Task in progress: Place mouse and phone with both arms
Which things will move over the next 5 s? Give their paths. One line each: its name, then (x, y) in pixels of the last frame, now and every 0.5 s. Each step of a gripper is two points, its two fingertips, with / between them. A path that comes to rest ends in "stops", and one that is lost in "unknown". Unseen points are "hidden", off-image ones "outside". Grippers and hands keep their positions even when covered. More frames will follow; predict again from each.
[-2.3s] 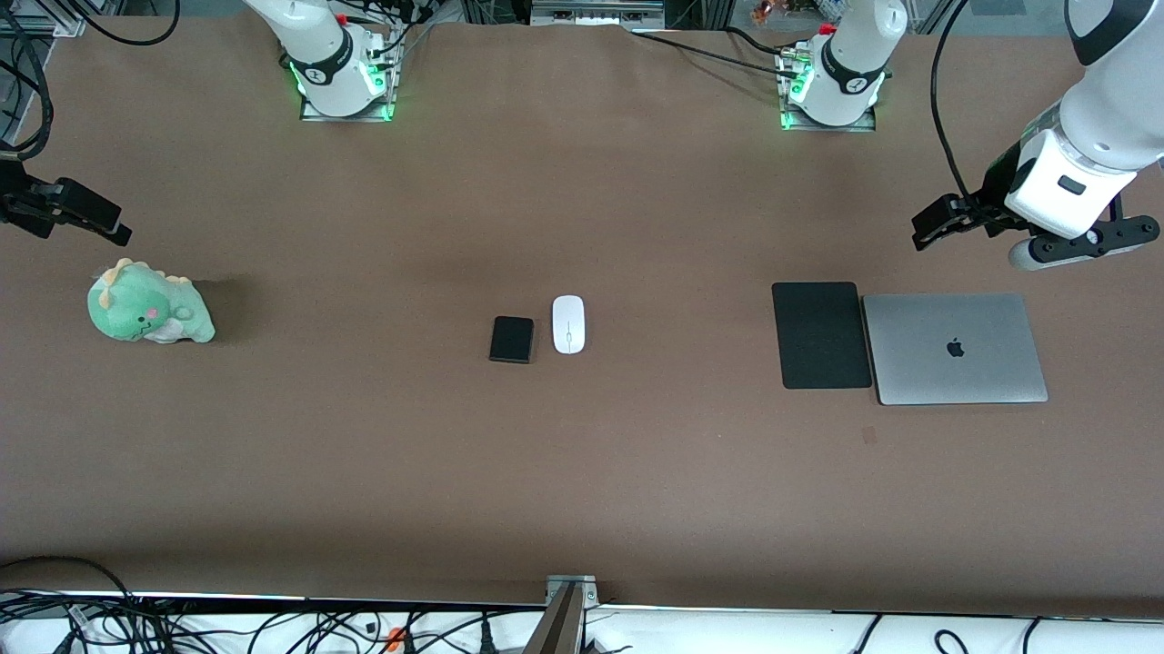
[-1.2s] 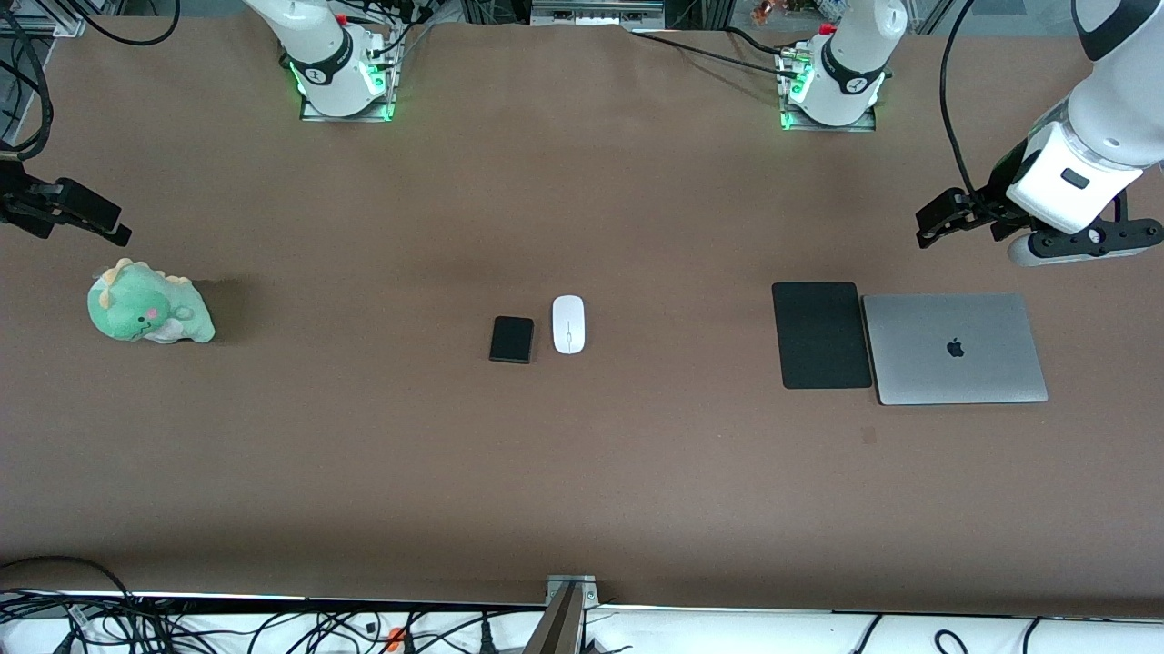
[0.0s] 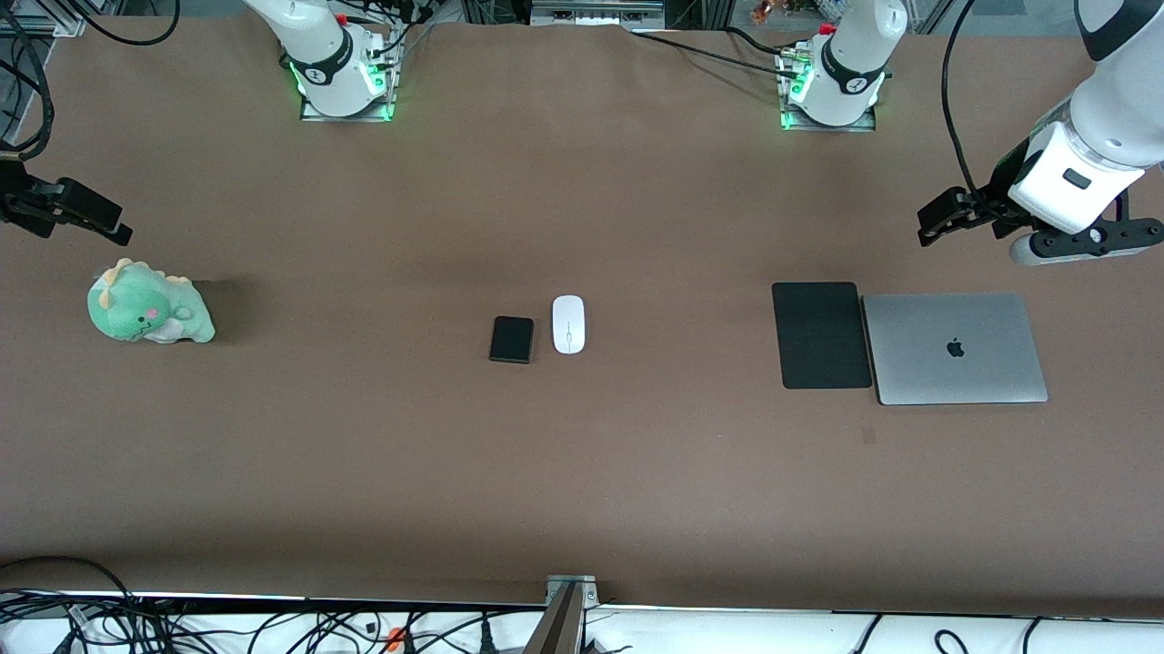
robot's left gripper: (923, 239)/(992, 231) (923, 238)/(992, 231) (909, 234)/(977, 227) (886, 236)/(953, 229) (883, 239)/(950, 232) (883, 240)/(950, 233) (882, 240)/(949, 233) (882, 240)/(949, 233) (877, 241)/(943, 234) stops
robot's right gripper: (53, 231)/(124, 238) (56, 229)/(127, 237) (93, 225)/(161, 231) (162, 261)/(225, 266) (273, 288)/(332, 299) (376, 324)/(431, 329) (459, 331)/(509, 336) (481, 341)/(528, 346) (489, 346)/(535, 351) stops

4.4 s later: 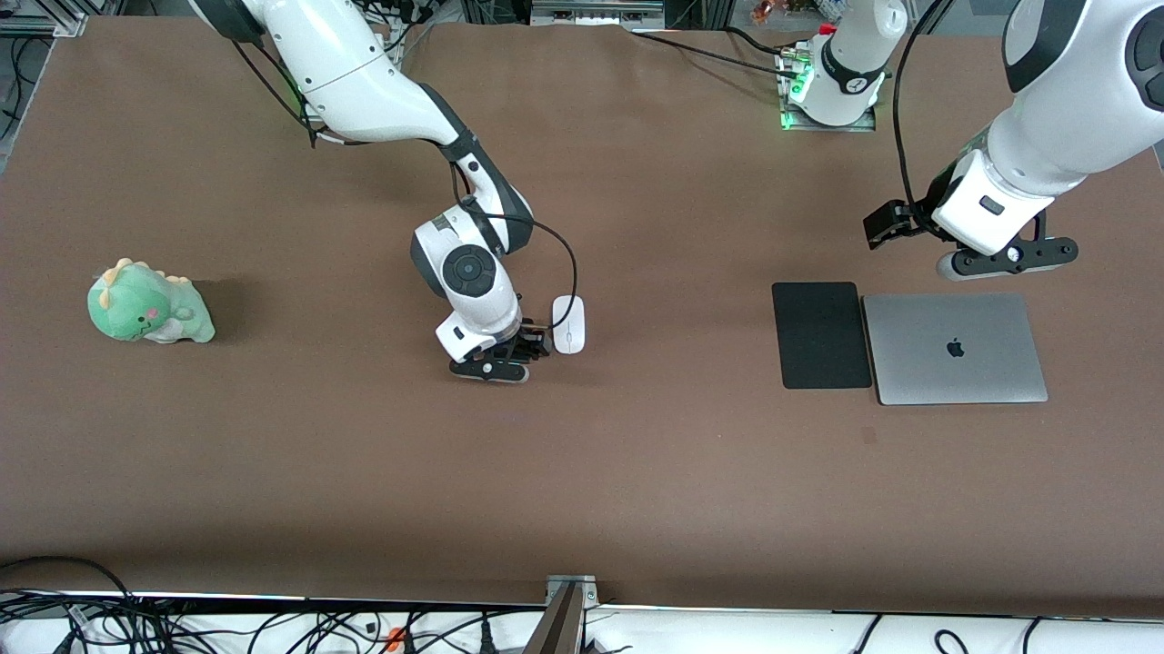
black phone: (511, 340) (511, 340) (451, 352) (387, 366) (326, 376) (295, 351) (274, 332) stops
robot's left gripper: (872, 242)/(939, 234) (871, 243)/(937, 235) (866, 243)/(931, 235) (802, 264)/(864, 257) (697, 284)/(753, 279) (615, 285)/(667, 280) (560, 287)/(607, 287) (550, 308)/(597, 311) (542, 308)/(588, 312) stops
robot's right gripper: (489, 351)/(534, 356) (493, 351)/(531, 355) (459, 351)/(499, 356) (380, 383)/(421, 381) (304, 391)/(344, 389) (269, 363)/(308, 363) (257, 345)/(295, 343) (241, 341)/(279, 341) (238, 342)/(283, 341) (230, 347)/(277, 346) (180, 334)/(234, 333)

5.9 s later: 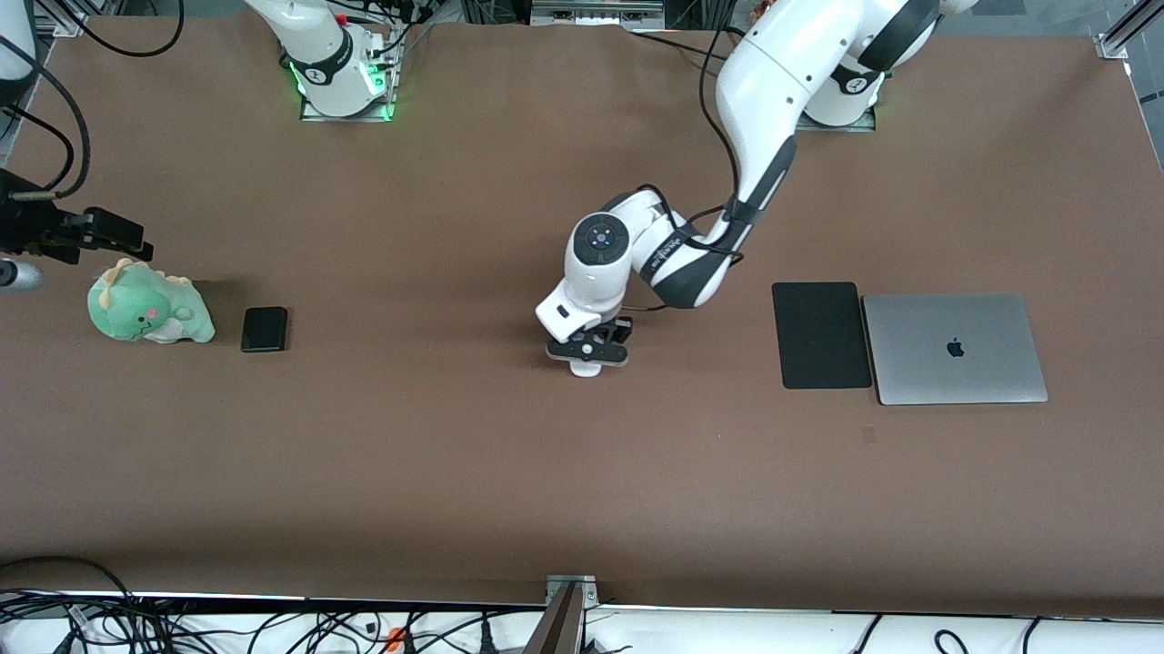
white computer mouse: (586, 347) (662, 357) (734, 354) (802, 342) (830, 335) stops
robot's left gripper: (570, 339)/(601, 342) (642, 352)/(675, 357) (715, 341)/(747, 345) (786, 331)/(817, 335) (821, 325)/(851, 330) (809, 322)/(840, 328) (819, 322)/(867, 331) (891, 289)/(952, 295) (956, 260)/(1029, 264) (965, 244)/(1041, 246) (970, 230)/(1045, 229)
robot's right gripper: (80, 256)/(147, 253) (54, 225)/(126, 221) (39, 216)/(114, 213) (32, 217)/(108, 214) (37, 219)/(112, 215) (44, 221)/(118, 217) (50, 223)/(125, 217) (48, 224)/(123, 219) (46, 224)/(122, 219) (50, 223)/(125, 220) (56, 223)/(131, 220)

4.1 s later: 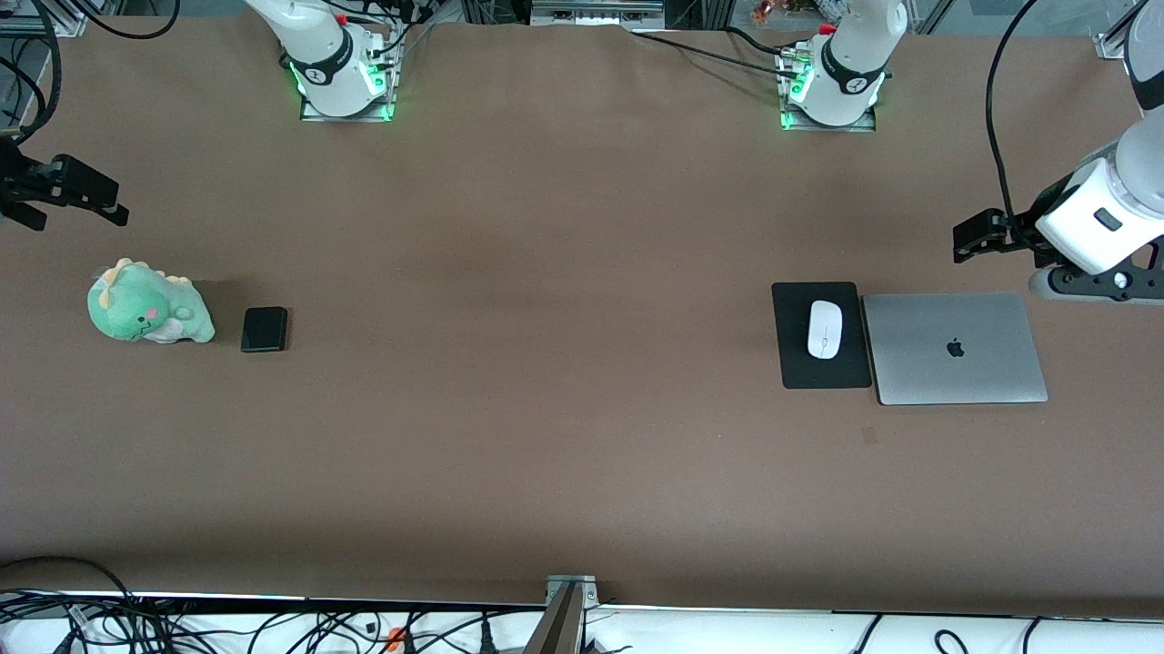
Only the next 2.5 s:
robot's left gripper: (958, 255)/(1033, 259) (970, 242)/(1045, 242) (970, 227)/(1044, 226) stops

